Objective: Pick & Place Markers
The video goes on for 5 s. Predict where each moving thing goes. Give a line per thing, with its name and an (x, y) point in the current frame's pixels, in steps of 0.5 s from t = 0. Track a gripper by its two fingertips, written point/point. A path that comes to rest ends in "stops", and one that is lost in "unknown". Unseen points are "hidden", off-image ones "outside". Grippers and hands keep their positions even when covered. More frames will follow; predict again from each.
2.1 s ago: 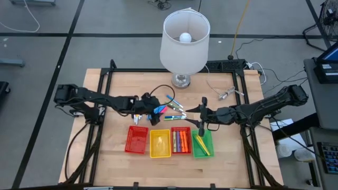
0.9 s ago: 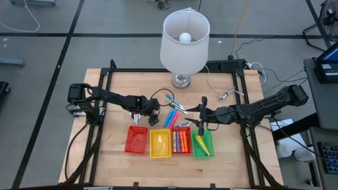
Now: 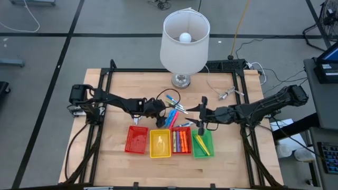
blue marker: (167, 119) (162, 117) (160, 115) (158, 114) (158, 111) (160, 106) (160, 112) (164, 118) (164, 120) (164, 121) (168, 119)
blue marker: (171, 118) (180, 121) stops
pink marker: (174, 120) (184, 123) (189, 123) stops
dark blue and white pen: (183, 125) (189, 124) (198, 123) stops
robot's left gripper: (164, 110)/(167, 118) (166, 110)/(169, 119) (157, 110)/(161, 119) (155, 113)/(158, 120) (156, 112)/(156, 114) (160, 105)/(160, 108) (163, 112)/(162, 115) (165, 118)/(165, 120) (164, 122)/(164, 124) stops
robot's right gripper: (185, 117)/(186, 110) (185, 114)/(186, 107) (185, 114)/(186, 108) (185, 114)/(186, 108) (185, 115)/(187, 108) (185, 115)/(187, 108) (180, 110)/(182, 104) (171, 118)/(171, 111) (166, 120)/(166, 113) (160, 124)/(160, 117) (161, 123)/(160, 121)

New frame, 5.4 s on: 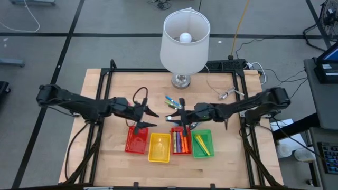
blue marker: (170, 118) (181, 135) (184, 138) (183, 140) stops
pink marker: (189, 121) (189, 121) (189, 121) (189, 121) (189, 121) (189, 121) (188, 121) (187, 121) (184, 119) (176, 115) (170, 112)
robot's left gripper: (159, 116)/(157, 125) (148, 93)/(151, 102) (145, 87)/(149, 95) (144, 82)/(148, 90) (145, 84)/(149, 92) (149, 87)/(152, 94) (150, 88)/(153, 95) stops
robot's right gripper: (166, 120)/(166, 118) (178, 135)/(178, 133) (182, 138)/(183, 137) (179, 139)/(181, 135) (186, 120)/(187, 115) (193, 118)/(194, 113) (193, 121)/(192, 116) (193, 121)/(192, 119) (189, 120)/(189, 118) (180, 115)/(180, 113) (173, 113)/(173, 111)

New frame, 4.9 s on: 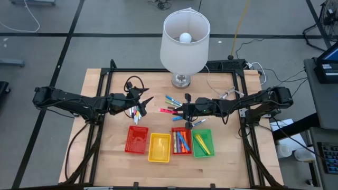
blue marker: (181, 117) (182, 121) (183, 125) stops
pink marker: (169, 111) (169, 111) (168, 111) (168, 112) (168, 113) (167, 113) (167, 114) (167, 114) (167, 114) (167, 115) (169, 125)
robot's left gripper: (149, 89)/(154, 97) (156, 94)/(159, 106) (161, 98)/(164, 110) (168, 105)/(167, 118) (169, 106)/(168, 117) (173, 106)/(172, 117) (173, 110)/(172, 120) (172, 114)/(172, 117) (172, 113)/(172, 116) (172, 114)/(172, 116) (175, 125)/(174, 127)
robot's right gripper: (172, 112)/(173, 111) (173, 112)/(173, 110) (172, 112)/(172, 110) (171, 114)/(171, 112) (171, 115)/(171, 113) (170, 115)/(170, 113) (170, 115)/(170, 113) (170, 115)/(170, 113) (171, 116)/(170, 112) (180, 110)/(181, 101) (185, 108)/(186, 100)

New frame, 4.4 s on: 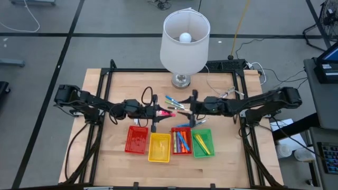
pink marker: (167, 113) (167, 122) (178, 138) (179, 143) (184, 147) stops
green basket with yellow markers: (203, 143) (203, 143) (203, 143) (203, 143) (203, 143) (203, 143) (203, 143) (203, 143) (203, 143) (203, 145) (205, 150)
dark blue and white pen: (198, 123) (198, 123) (198, 123) (198, 123) (198, 123) (198, 123) (198, 124) (198, 125) (198, 126) (199, 128) (203, 132)
robot's left gripper: (172, 113)/(172, 116) (172, 121)/(172, 124) (182, 142)/(181, 144) (181, 141)/(180, 146) (182, 136)/(180, 145) (180, 124)/(178, 134) (164, 105)/(165, 114) (160, 103)/(161, 111) stops
robot's right gripper: (177, 111)/(178, 103) (185, 108)/(186, 100) (185, 107)/(186, 100) (184, 107)/(186, 99) (184, 107)/(186, 99) (186, 109)/(187, 101) (190, 117)/(190, 110) (189, 124)/(189, 118) (188, 126)/(188, 120) (190, 129)/(189, 123) (190, 126)/(189, 120)

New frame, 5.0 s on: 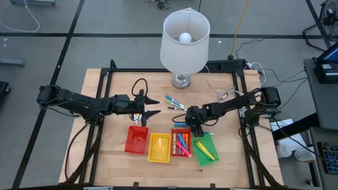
blue marker: (184, 125) (184, 122) (182, 117) (178, 113) (172, 111) (171, 116) (171, 118) (172, 120) stops
robot's left gripper: (160, 102)/(161, 111) (160, 103)/(161, 111) (160, 103)/(161, 110) (160, 103)/(161, 111) (164, 106)/(164, 114) (167, 109)/(166, 117) (176, 117)/(175, 124) (177, 116)/(176, 123) (177, 117)/(176, 124) (177, 117)/(176, 124) (176, 120)/(176, 123)
robot's right gripper: (190, 126)/(189, 120) (189, 121)/(189, 119) (187, 115)/(187, 114) (182, 114)/(182, 112) (175, 112)/(174, 110) (173, 116)/(172, 114) (172, 118)/(172, 116) (173, 119)/(172, 117) (175, 122)/(174, 120) stops

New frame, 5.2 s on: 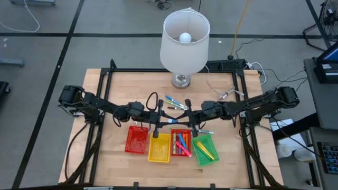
blue marker: (183, 142) (183, 142) (183, 142) (181, 141) (180, 139) (180, 138) (180, 138) (180, 138) (178, 134) stops
blue marker: (173, 121) (169, 131) (177, 138) (181, 145) (181, 148) (180, 148) (180, 148) (180, 148) (178, 139) (172, 137) (171, 137)
pink marker: (184, 149) (184, 149) (184, 149) (182, 147) (180, 145) (178, 142) (178, 142) (178, 142) (177, 137) stops
dark blue and white pen: (203, 131) (203, 131) (203, 131) (202, 131) (202, 130) (202, 129) (202, 129) (202, 129) (202, 127) (201, 122) (202, 121)
green and white pen: (181, 129) hidden hidden hidden hidden hidden hidden hidden hidden (181, 120) (183, 118)
robot's left gripper: (176, 121)/(176, 123) (173, 131)/(172, 134) (179, 141)/(178, 143) (182, 148)/(181, 151) (183, 143)/(181, 150) (182, 142)/(179, 147) (177, 132)/(173, 138) (174, 117)/(172, 123) (174, 115)/(172, 121) (173, 116)/(172, 122) (171, 113)/(170, 118)
robot's right gripper: (175, 122)/(175, 120) (181, 112)/(182, 104) (182, 110)/(183, 103) (182, 110)/(183, 103) (182, 110)/(183, 103) (183, 114)/(184, 107) (190, 149)/(189, 147) (185, 160)/(185, 160) (182, 142)/(182, 142) (177, 130)/(177, 130) (188, 120)/(188, 120)

